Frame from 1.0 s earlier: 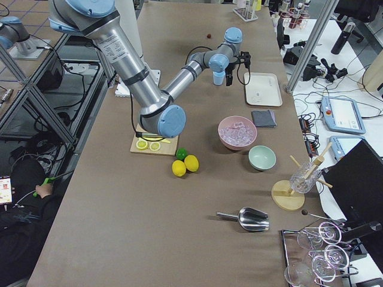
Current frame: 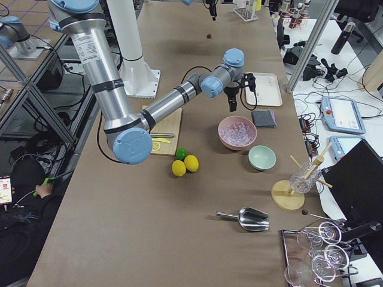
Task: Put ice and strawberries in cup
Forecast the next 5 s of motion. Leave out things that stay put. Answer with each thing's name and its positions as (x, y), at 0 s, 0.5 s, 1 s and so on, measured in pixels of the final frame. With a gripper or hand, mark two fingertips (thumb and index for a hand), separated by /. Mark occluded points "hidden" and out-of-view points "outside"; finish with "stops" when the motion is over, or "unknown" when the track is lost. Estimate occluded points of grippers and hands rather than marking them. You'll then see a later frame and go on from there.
small red strawberry: (209, 36) (209, 36) (209, 36) (210, 34) (212, 30) (214, 27) (216, 31) (219, 41) hidden hidden hidden
left gripper: (214, 20)/(214, 18) (212, 27)/(212, 25) (210, 33)/(210, 31) (210, 35)/(210, 33) (212, 31)/(212, 29) (214, 27)/(214, 25) (217, 32)/(217, 30) (220, 41)/(220, 40) (222, 50)/(221, 48) (222, 57)/(221, 55) (222, 64)/(222, 62)
human hand: (44, 184)/(36, 187) (44, 184)/(36, 187) (44, 184)/(36, 187) (46, 184)/(38, 186) (49, 184)/(40, 185) stops

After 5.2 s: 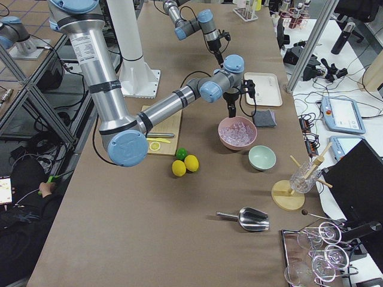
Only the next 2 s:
left gripper: (222, 68)/(222, 65) (229, 46)/(229, 44) (236, 25)/(236, 23) outside outside
right gripper: (232, 118)/(232, 115) (233, 144)/(233, 142) (234, 171)/(234, 168) (227, 190)/(227, 186) (217, 205)/(217, 202)

